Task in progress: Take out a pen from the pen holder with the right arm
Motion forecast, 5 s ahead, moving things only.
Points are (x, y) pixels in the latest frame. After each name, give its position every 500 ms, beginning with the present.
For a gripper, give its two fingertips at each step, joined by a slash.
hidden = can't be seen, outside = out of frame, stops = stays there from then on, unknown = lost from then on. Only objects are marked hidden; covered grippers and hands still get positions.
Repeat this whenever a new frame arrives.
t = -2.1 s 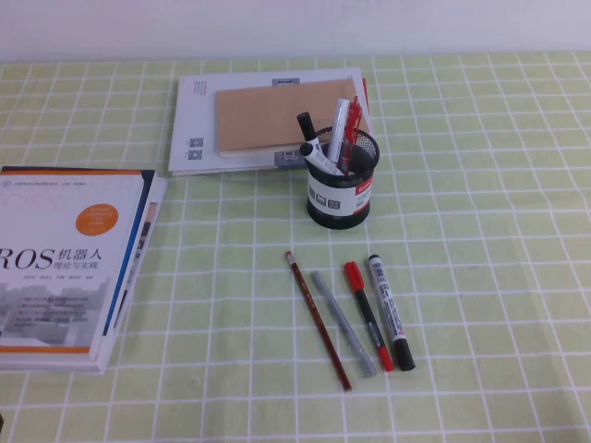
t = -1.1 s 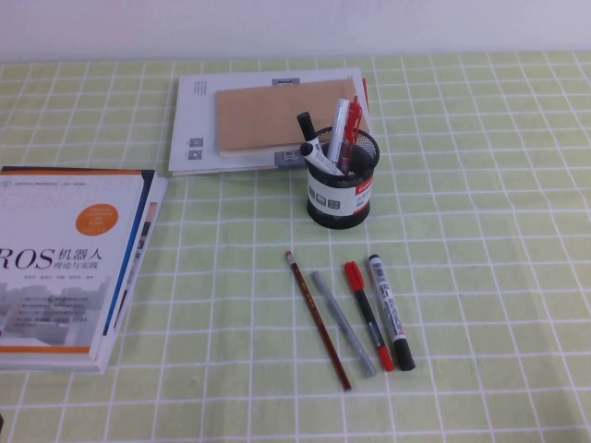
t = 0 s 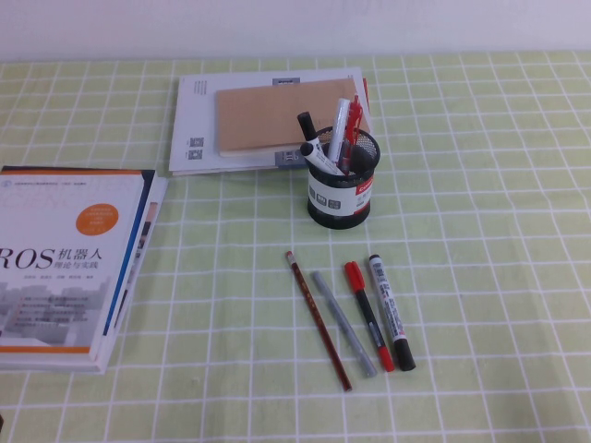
white marker with black cap: (332, 175) (332, 175) (332, 175) (332, 175) (332, 175) (332, 175) (332, 175) (332, 175) (332, 175) (336, 171) (357, 129)
black robot gripper: outside outside (540, 254)/(529, 224) (353, 244)/(357, 191) (307, 250)/(315, 207) (285, 221)/(295, 180) (289, 211)/(301, 171) (295, 200)/(309, 163) (295, 197)/(310, 162) (297, 186)/(310, 163) (320, 117)/(330, 70)

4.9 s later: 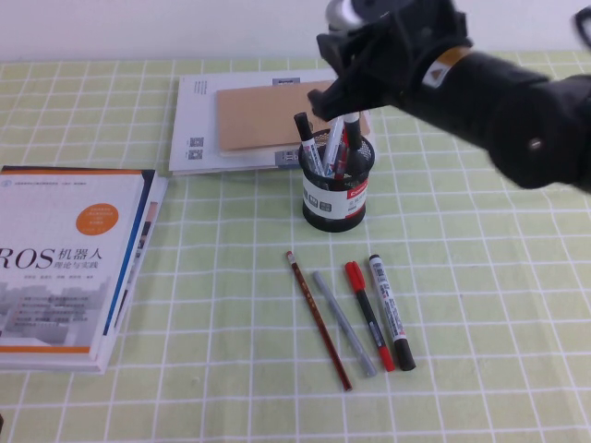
white marker with black cap: (349, 101) (388, 243) (330, 334) (308, 329) (307, 324) (292, 328) (300, 324) stops
black robot gripper: (312, 102)/(322, 48) (353, 181)/(360, 157) (296, 281)/(277, 261) (274, 287)/(247, 268) (274, 285)/(247, 268) (295, 281)/(274, 264) (404, 309)/(393, 284) (517, 406)/(489, 354) outside outside outside

